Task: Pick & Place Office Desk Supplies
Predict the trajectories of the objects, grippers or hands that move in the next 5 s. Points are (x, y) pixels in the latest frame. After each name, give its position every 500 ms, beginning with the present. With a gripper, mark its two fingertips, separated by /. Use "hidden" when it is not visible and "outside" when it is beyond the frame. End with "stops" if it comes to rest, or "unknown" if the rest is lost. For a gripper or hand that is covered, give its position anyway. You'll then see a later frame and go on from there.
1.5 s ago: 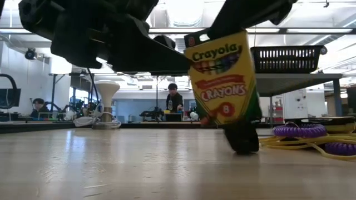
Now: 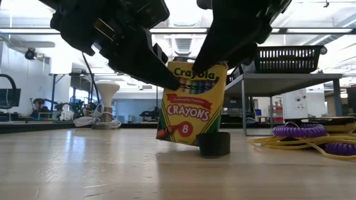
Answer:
yellow Crayola crayon box: (192, 103) (193, 70) (193, 38) (211, 27) (237, 51) (237, 67) (236, 69) hidden hidden hidden hidden
robot's left gripper: (178, 90)/(176, 89) (173, 89)/(171, 87) (151, 69)/(150, 67) (143, 77)/(141, 75) stops
robot's right gripper: (199, 70)/(203, 79) (201, 80)/(201, 81) (196, 29)/(196, 30) (217, 21)/(218, 22) (236, 52)/(237, 52) (240, 64)/(241, 64) (235, 69)/(236, 70) (232, 68)/(236, 71) (242, 57)/(249, 61) (234, 42)/(239, 46) outside/(237, 6)

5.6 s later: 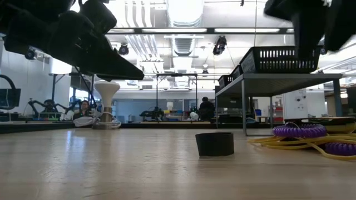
purple coil keychain: (299, 131) (299, 131) (297, 126) (296, 121) (283, 61) (220, 90) (183, 133) (180, 141) (180, 123) hidden hidden
long yellow rubber band: (295, 142) (295, 142) (297, 140) (299, 137) (294, 103) (256, 121) (241, 144) (239, 148) stops
robot's right gripper: (323, 55)/(300, 61) (312, 104)/(296, 107) (317, 133)/(304, 130) (325, 149)/(321, 148) (301, 50)/(298, 52) (210, 89)/(210, 89) (194, 122)/(197, 123) (180, 145)/(180, 141) (180, 125)/(179, 125) outside (234, 37)/(235, 38)

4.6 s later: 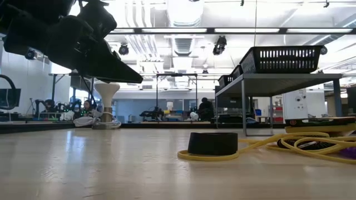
yellow Crayola crayon box: (323, 126) (323, 126) (323, 126) (323, 126) (323, 126) (322, 126) (322, 126) (322, 126) (315, 126) (307, 116) (258, 75)
robot's right gripper: outside (239, 45)/(240, 46) (249, 67)/(250, 67) (248, 68)/(252, 69) (230, 26)/(234, 30) outside/(283, 5) outside/(342, 90) outside/(324, 109) (339, 144)/(319, 123) (327, 121)/(324, 118) (271, 39)/(271, 39)

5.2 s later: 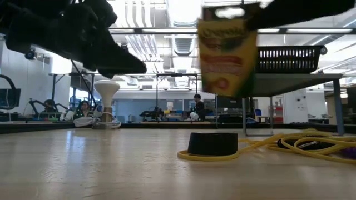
yellow Crayola crayon box: (228, 51) (214, 9) (210, 0) (207, 7) (197, 43) (184, 77) (185, 76) (194, 59) (223, 19) (238, 53) (233, 69)
robot's left gripper: (146, 70)/(145, 67) (158, 48)/(151, 41) (188, 28)/(176, 7) (186, 10)/outside (175, 51)/(174, 48) (165, 77)/(164, 75) (165, 77)/(164, 75) (165, 68)/(163, 61) (150, 77)/(150, 73) stops
robot's right gripper: (245, 27)/(245, 27) outside outside outside (236, 30)/(235, 35) (217, 59)/(219, 67) (194, 63)/(197, 66) (208, 49)/(208, 50) (232, 15)/(233, 16) (245, 53)/(245, 53) (237, 65)/(238, 65)

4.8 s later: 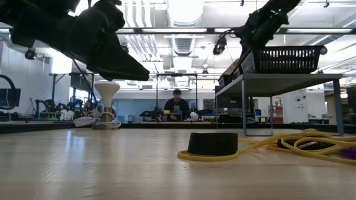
black coil keychain: (328, 139) (328, 139) (328, 139) (328, 139) (328, 139) (328, 139) (328, 139) (328, 139) (323, 100) (260, 28) (238, 34)
long yellow rubber band: (325, 135) (325, 135) (325, 135) (325, 135) (325, 135) (325, 135) (325, 135) (325, 135) (338, 122) (336, 132) (334, 137)
robot's right gripper: (238, 64)/(238, 64) (238, 69)/(239, 70) (241, 72)/(246, 75) (241, 50)/(245, 52) (246, 11)/(247, 13) (332, 66)/(325, 73) (344, 130)/(347, 132) (341, 147)/(342, 147) (337, 103)/(337, 103) (246, 9)/(246, 9) (232, 28)/(233, 28)

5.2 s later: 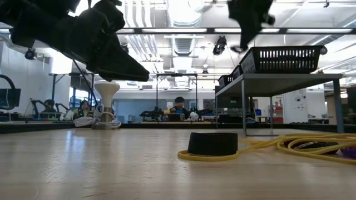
long yellow rubber band: (334, 137) (334, 137) (334, 137) (334, 137) (334, 137) (334, 137) (334, 137) (338, 137) (317, 38) (261, 19) (260, 43)
robot's right gripper: (242, 49)/(242, 49) (258, 69)/(258, 69) (267, 70)/(270, 70) (255, 46)/(258, 47) (309, 20)/(303, 27) (346, 129)/(333, 124) (337, 145)/(324, 142) (352, 135)/(352, 135) (326, 19)/(326, 19) (252, 1)/(252, 1) (277, 47)/(277, 47)

